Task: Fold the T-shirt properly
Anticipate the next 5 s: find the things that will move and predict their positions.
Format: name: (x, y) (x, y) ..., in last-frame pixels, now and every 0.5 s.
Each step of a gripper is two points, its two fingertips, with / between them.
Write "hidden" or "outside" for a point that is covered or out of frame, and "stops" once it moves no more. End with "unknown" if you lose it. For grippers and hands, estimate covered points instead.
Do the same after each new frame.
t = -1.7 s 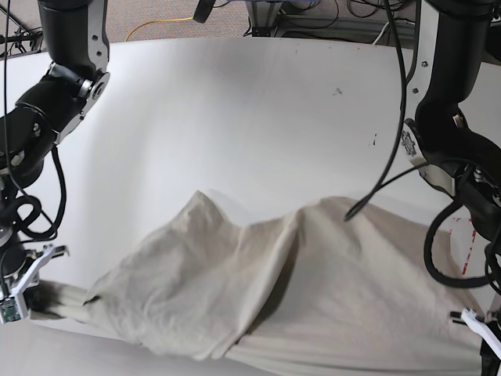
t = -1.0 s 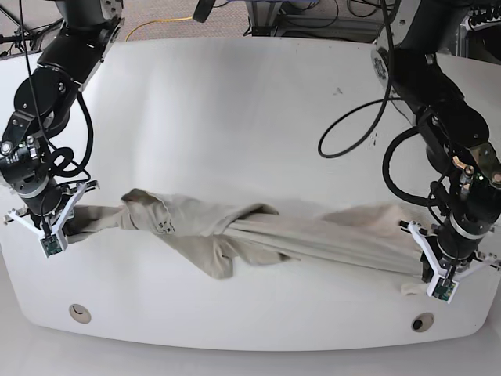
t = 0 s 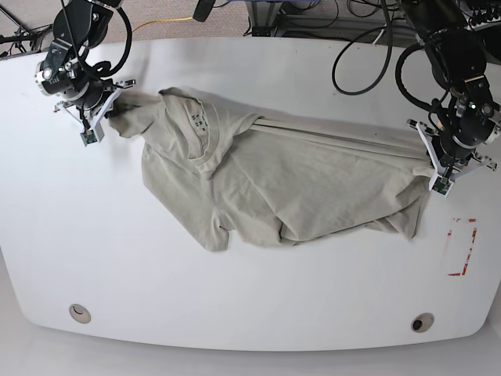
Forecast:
beige T-shirt: (274, 168) (282, 163) (290, 158) (297, 153) (297, 153) (297, 153) (297, 153) (297, 153) (276, 192) (269, 218) (263, 244)
robot's left gripper: (436, 170)/(435, 169) (444, 142)/(443, 141) (448, 137)/(447, 136) (447, 136)/(446, 136) (447, 136)/(446, 136) (446, 136)/(445, 135) (446, 136)/(445, 136) (446, 137)/(445, 136) (452, 185)/(451, 184) (447, 277)/(446, 276) (482, 344)/(480, 344)
robot's right gripper: (113, 115)/(112, 116) (123, 100)/(113, 102) (136, 95)/(115, 98) (137, 124)/(117, 126) (172, 150)/(152, 157) (170, 158)/(151, 162) (182, 163)/(166, 164) (181, 169)/(180, 169) (140, 208)/(140, 208) (98, 294)/(98, 294) (53, 373)/(52, 373)

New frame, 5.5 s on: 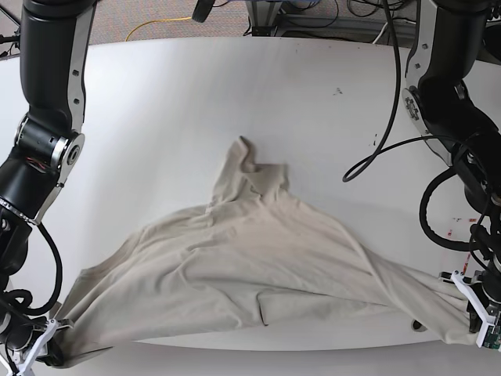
beige T-shirt: (257, 270) (261, 284) (266, 261) (272, 210) (276, 163) (276, 149) (276, 145) (276, 143) (276, 143) (276, 148) (279, 161)
robot's left gripper: (478, 336)/(476, 336) (499, 362)/(498, 362) (498, 305)/(497, 304) (489, 223)/(488, 222) (479, 157)/(478, 156) (471, 138)/(470, 137) (459, 154)/(433, 140) (437, 194)/(412, 186) (412, 213)/(389, 209) (384, 212)/(362, 208) (369, 207)/(368, 207)
robot's right gripper: (57, 362)/(57, 362) (52, 374)/(52, 374) (65, 317)/(64, 317) (75, 224)/(75, 224) (92, 145)/(92, 146) (99, 125)/(98, 125) (103, 125)/(102, 125) (103, 129)/(103, 129) (103, 129)/(103, 129) (103, 132)/(103, 132) (103, 136)/(102, 136)

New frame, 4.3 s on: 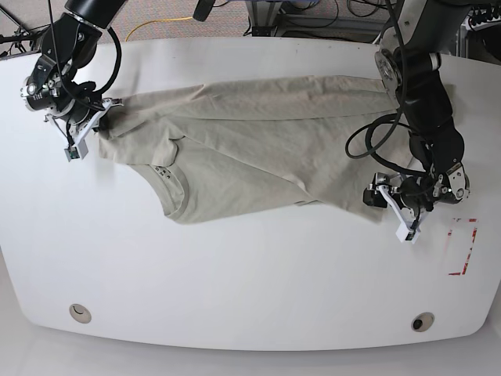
beige T-shirt: (276, 143) (278, 155) (280, 168) (284, 191) (295, 255) (269, 307) (253, 322) (247, 313) (256, 254) (247, 200) (235, 176)
robot's left gripper: (391, 210)/(369, 207) (373, 206)/(372, 206) (386, 218)/(385, 218) (426, 256)/(425, 255) (476, 324)/(475, 324) outside outside outside (463, 315)/(462, 315) (442, 206)/(441, 205) (464, 122)/(463, 122)
robot's right gripper: (103, 130)/(103, 130) (103, 133)/(102, 133) (101, 142)/(101, 142) (95, 191)/(94, 191) (76, 274)/(76, 275) (44, 369)/(44, 369) outside outside (35, 263)/(35, 263) (68, 173)/(68, 173) (80, 110)/(80, 110)

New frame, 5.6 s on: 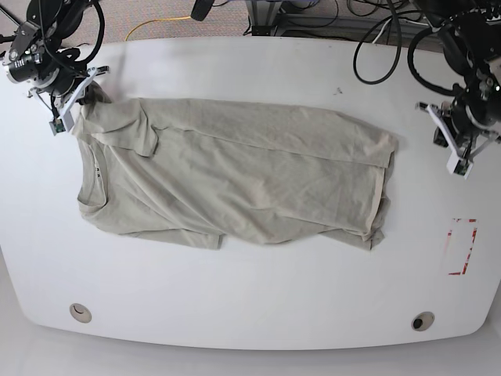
beige T-shirt: (233, 171) (233, 171) (233, 171) (240, 171) (247, 184) (239, 229) (254, 290) (254, 317) (231, 286) (247, 213) (263, 177)
robot's left gripper: (438, 153)/(437, 152) (419, 171)/(401, 167) (380, 162)/(363, 155) (388, 151)/(387, 151) (425, 199)/(425, 199) (446, 289)/(445, 288) (477, 368)/(476, 368) outside (458, 348)/(457, 348) (441, 220)/(440, 220) (453, 129)/(452, 129)
robot's right gripper: (90, 104)/(89, 105) (89, 117)/(89, 117) (89, 119)/(88, 119) (87, 126)/(86, 126) (82, 156)/(81, 156) (59, 248)/(58, 249) (31, 341)/(31, 341) outside (11, 296)/(11, 296) (61, 187)/(61, 187) (87, 109)/(86, 109)

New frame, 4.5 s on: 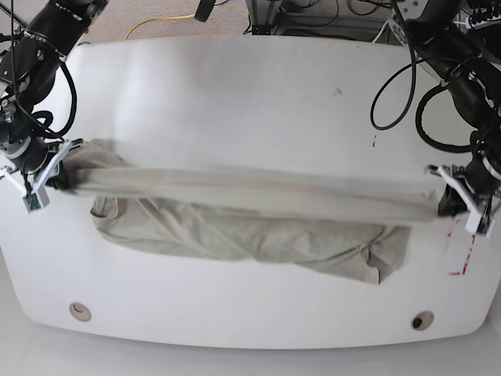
beige T-shirt: (247, 213) (263, 177) (276, 146) (275, 144) stops
robot's left gripper: (441, 220)/(440, 220) (453, 129)/(452, 129) (452, 105)/(449, 104) (450, 109)/(430, 100) (464, 147)/(443, 140) (466, 163)/(445, 157) (464, 160)/(443, 154) (465, 163)/(444, 158) (458, 173)/(438, 170) (420, 214)/(401, 213) (411, 227)/(388, 222)
robot's right gripper: (61, 187)/(61, 187) (87, 109)/(86, 109) (103, 84)/(96, 85) (117, 102)/(76, 110) (111, 162)/(75, 162) (125, 216)/(97, 211) (131, 225)/(105, 215) (154, 227)/(128, 220) (143, 218)/(141, 218) stops

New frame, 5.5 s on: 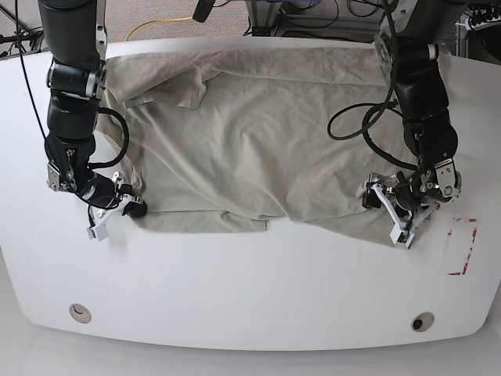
robot's left gripper: (395, 219)/(368, 212) (387, 213)/(386, 213) (415, 213)/(414, 213) (432, 215)/(409, 212) (424, 225)/(400, 225) (460, 235)/(437, 237) (448, 228)/(426, 233) (438, 218)/(418, 224) (445, 213)/(425, 220) (414, 228)/(394, 233) (400, 227)/(400, 227)

